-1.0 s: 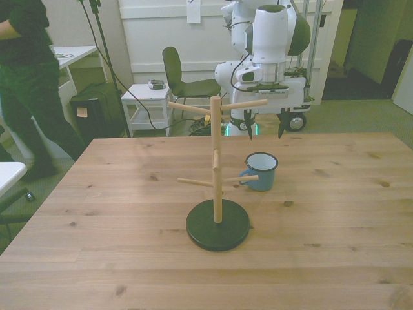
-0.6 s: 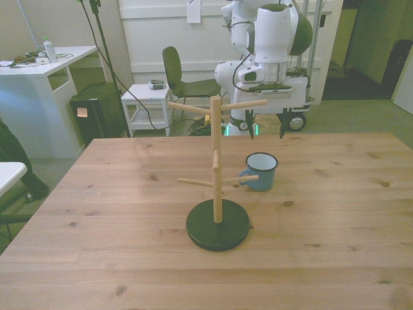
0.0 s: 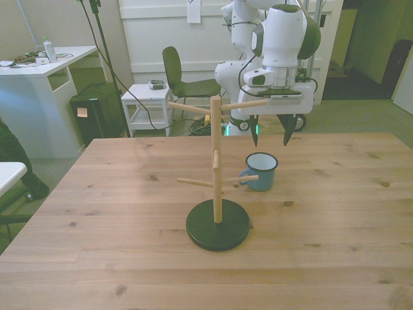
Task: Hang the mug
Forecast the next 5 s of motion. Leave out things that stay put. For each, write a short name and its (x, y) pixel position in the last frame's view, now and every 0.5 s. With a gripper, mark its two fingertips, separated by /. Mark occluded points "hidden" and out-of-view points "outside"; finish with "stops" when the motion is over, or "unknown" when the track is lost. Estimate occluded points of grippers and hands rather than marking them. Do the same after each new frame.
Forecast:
blue enamel mug: (260, 172) (260, 172) (260, 172) (261, 172) (265, 172) (269, 171) (270, 170) (259, 156) (240, 132) (224, 113) (219, 108)
robot gripper: (256, 147)/(285, 145) (270, 155)/(299, 154) (271, 161)/(300, 161) (274, 167)/(303, 167) (278, 170)/(302, 170) (281, 172)/(295, 173) (283, 172)/(288, 173) (272, 158)/(275, 159) (253, 134)/(258, 135) (238, 115)/(244, 116) (234, 108)/(240, 110)

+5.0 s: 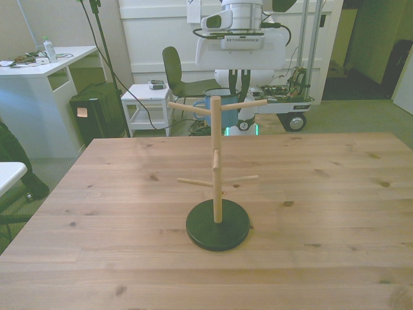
blue enamel mug: (219, 108) (222, 110) (221, 112) (228, 116) (229, 118) (230, 120) (222, 127) (200, 144) (206, 152) (197, 158) (201, 159)
wooden mug tree with dark base: (217, 176) (217, 176) (216, 176) (216, 176) (216, 176) (216, 176) (214, 176) (211, 174) stops
robot gripper: (234, 108)/(240, 110) (237, 112)/(243, 112) (236, 114)/(243, 115) (243, 118)/(248, 119) (244, 120)/(250, 122) (246, 123)/(251, 124) (244, 125)/(251, 126) (238, 127)/(249, 128) (232, 128)/(250, 129) (233, 121)/(264, 121) (241, 116)/(274, 116)

